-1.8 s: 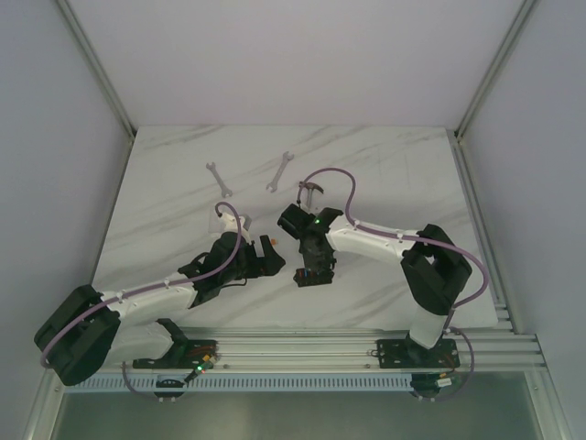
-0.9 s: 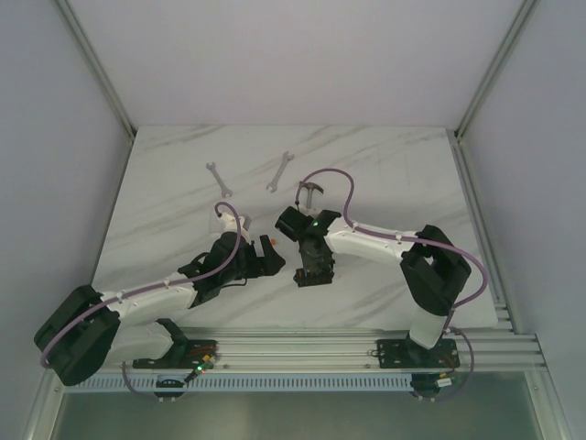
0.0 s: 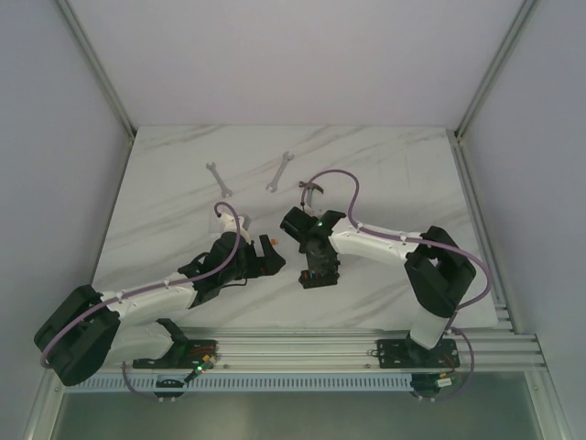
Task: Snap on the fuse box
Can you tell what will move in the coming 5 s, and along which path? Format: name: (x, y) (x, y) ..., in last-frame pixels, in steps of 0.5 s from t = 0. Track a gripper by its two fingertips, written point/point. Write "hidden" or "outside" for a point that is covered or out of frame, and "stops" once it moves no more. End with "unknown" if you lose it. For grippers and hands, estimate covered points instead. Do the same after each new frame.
left gripper: (286, 262)/(264, 236) (286, 262)/(264, 236) (292, 267)/(269, 240) (298, 271)/(274, 243) (304, 274)/(281, 244) (305, 274)/(283, 244) (306, 275)/(285, 245) (311, 273)/(291, 243) stops
right gripper: (319, 276)/(324, 275) (319, 275)/(324, 274) (316, 272)/(333, 270) (317, 271)/(335, 269) (318, 270)/(335, 269) (318, 271)/(334, 269) (319, 271)/(334, 269) (320, 272)/(333, 271) (321, 274)/(330, 273) stops

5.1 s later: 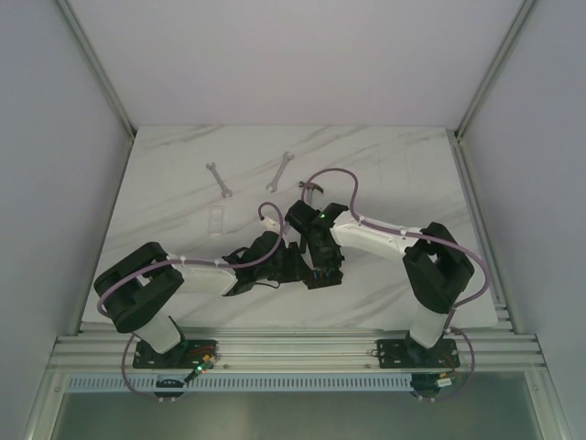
black fuse box: (322, 279) (322, 279) (318, 274) (316, 274) (316, 274) (316, 274) (315, 275) (308, 277) stops
left gripper: (313, 274)/(294, 243) (312, 273)/(292, 243) (307, 270)/(286, 242) (307, 270)/(285, 242) (307, 270)/(285, 242) (307, 270)/(285, 242) (305, 271)/(283, 242) (298, 272)/(276, 241) (288, 264)/(266, 236) (270, 255)/(251, 226) (272, 253)/(259, 221)
right gripper: (323, 273)/(329, 272) (323, 272)/(329, 271) (317, 267)/(323, 266) (316, 264)/(323, 263) (317, 266)/(323, 265) (317, 266)/(323, 265) (315, 268)/(321, 267) (309, 270)/(317, 269) (305, 265)/(320, 263) (306, 261)/(323, 258) (308, 254)/(324, 251)

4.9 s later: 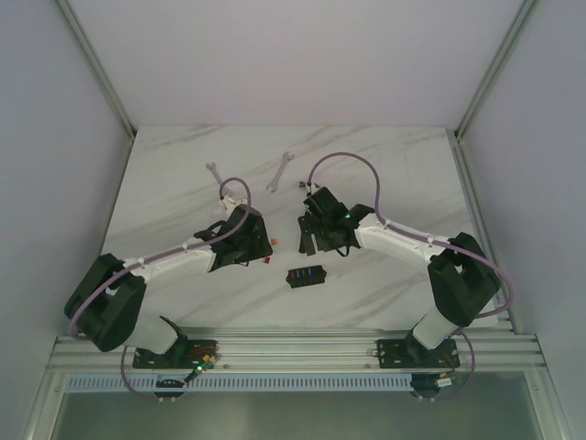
small red fuse: (266, 260) (268, 259) (270, 259) (272, 258) (274, 257) (276, 256) (277, 256) (277, 257) (278, 261) (282, 271) (283, 272)
left gripper: (272, 253)/(260, 221) (269, 253)/(257, 220) (267, 252)/(253, 220) (264, 252)/(250, 219) (261, 252)/(247, 219) (259, 251)/(243, 218) (250, 251)/(230, 221) (241, 250)/(213, 225) stops
right gripper: (309, 255)/(324, 251) (305, 253)/(321, 249) (302, 250)/(319, 246) (299, 248)/(316, 244) (296, 246)/(313, 241) (293, 243)/(310, 239) (281, 252)/(297, 245) (268, 262)/(281, 254) (272, 262)/(281, 256) (282, 258)/(290, 254) (280, 264)/(294, 256)

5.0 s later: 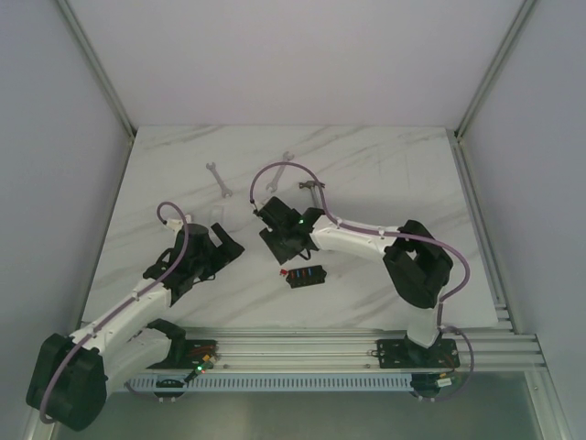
small red fuse: (283, 272) (283, 273) (284, 273) hidden hidden (305, 253) (305, 254) hidden (309, 252) stops
right gripper: (280, 264)/(294, 256) (279, 269)/(292, 262) (279, 275)/(290, 268) (282, 273)/(289, 269) (296, 259)/(304, 256) (292, 254)/(309, 249) (291, 256)/(310, 251) (300, 259)/(318, 255) (297, 254)/(317, 249) stops

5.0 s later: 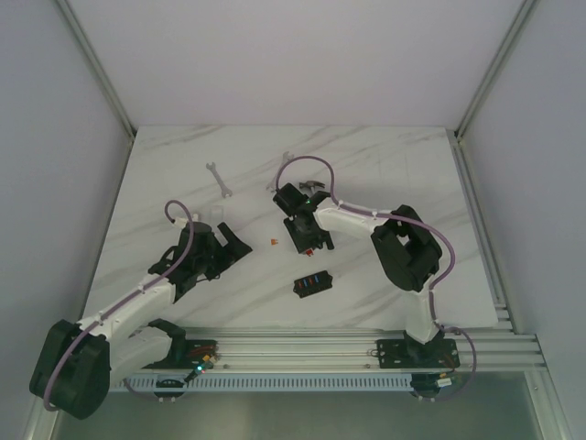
small red fuse: (309, 252) (309, 252) (309, 252) hidden hidden hidden hidden hidden (303, 228) (312, 238) (316, 242)
left gripper: (253, 249)/(221, 224) (255, 251)/(223, 225) (269, 251)/(241, 224) (292, 241)/(263, 220) (306, 234)/(279, 215) (309, 230)/(298, 223) (306, 229)/(301, 225) (302, 228)/(299, 223) (303, 231)/(302, 227) (312, 241)/(310, 237) (316, 245)/(315, 241)
right gripper: (300, 253)/(315, 248) (304, 253)/(313, 249) (306, 251)/(312, 248) (304, 232)/(309, 232) (305, 227)/(309, 230) (304, 226)/(309, 229) (305, 223)/(314, 231) (307, 220)/(321, 234) (311, 222)/(324, 239) (319, 231)/(318, 247) (318, 238)/(315, 252)

